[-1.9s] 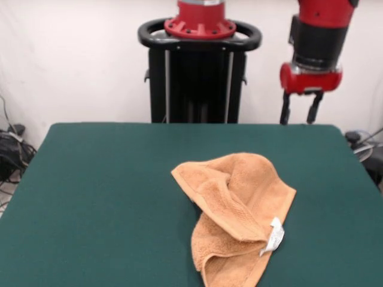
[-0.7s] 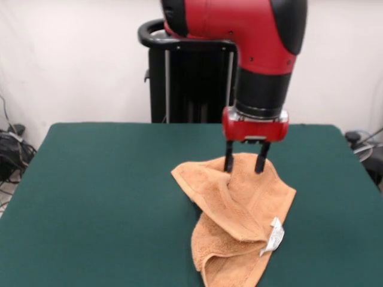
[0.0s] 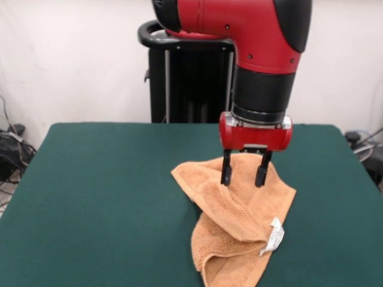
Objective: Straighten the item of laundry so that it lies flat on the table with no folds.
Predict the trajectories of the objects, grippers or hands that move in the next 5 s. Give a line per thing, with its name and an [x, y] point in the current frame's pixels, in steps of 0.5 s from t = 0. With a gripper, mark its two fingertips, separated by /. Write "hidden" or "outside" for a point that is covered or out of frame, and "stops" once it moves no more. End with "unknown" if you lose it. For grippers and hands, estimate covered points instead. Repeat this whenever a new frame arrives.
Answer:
gripper: [255, 186]/[232, 185] [255, 194]/[231, 194] [251, 207]/[229, 207] [246, 215]/[224, 216] [236, 237]/[214, 238] [242, 261]/[217, 263] [242, 278]/[215, 280] [234, 263]/[202, 264] [224, 248]/[189, 247] [224, 245]/[189, 245] [228, 239]/[195, 238]

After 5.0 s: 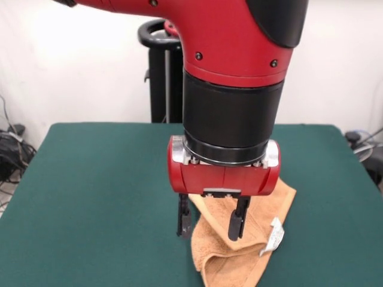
gripper: [228, 239]/[195, 238] [233, 239]/[201, 240] [232, 237]/[202, 237] [233, 245]/[204, 245] [239, 242]/[213, 243] [249, 212]/[226, 214] [256, 209]/[233, 211] [257, 232]/[235, 234] [253, 253]/[231, 255] [244, 256]/[233, 257] [237, 257]/[237, 257]

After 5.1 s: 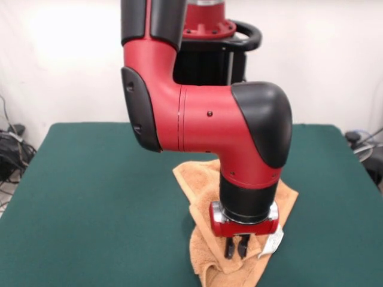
orange towel: [236, 215] [236, 215] [244, 224] [263, 206] [284, 182] [282, 118] [275, 81] [261, 65] [262, 61] [266, 54] [283, 49]
gripper: [237, 257]/[237, 257] [241, 246]/[241, 246] [248, 181]/[248, 181] [261, 127]/[261, 127] [294, 51]/[294, 51] outside outside outside outside outside outside

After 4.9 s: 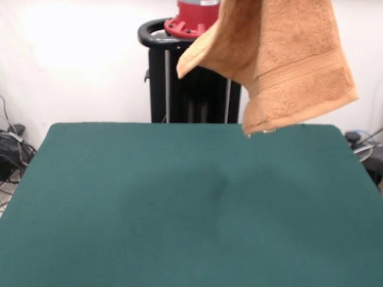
orange towel: [279, 49] [301, 49] [304, 65] [310, 96] [312, 125] [289, 159] [245, 183] [215, 217] [195, 245] [191, 254] [191, 254]
gripper: outside outside outside [330, 0]/[330, 0] [331, 39]/[331, 39] [294, 92]/[294, 92] [231, 127]/[231, 127] [189, 161]/[189, 161] [187, 237]/[177, 237] [208, 257]/[170, 257] [191, 259]/[148, 258]

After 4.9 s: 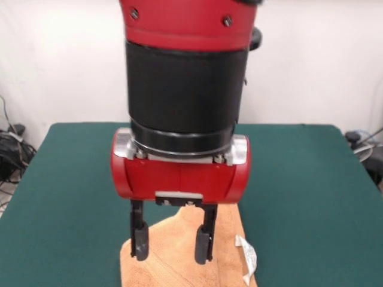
gripper: [195, 261]/[152, 260] [134, 233]/[88, 237] [49, 250]/outside outside outside [203, 253]/[170, 270] [189, 245]/[155, 260] [154, 247]/[120, 259] [144, 276]/outside outside outside

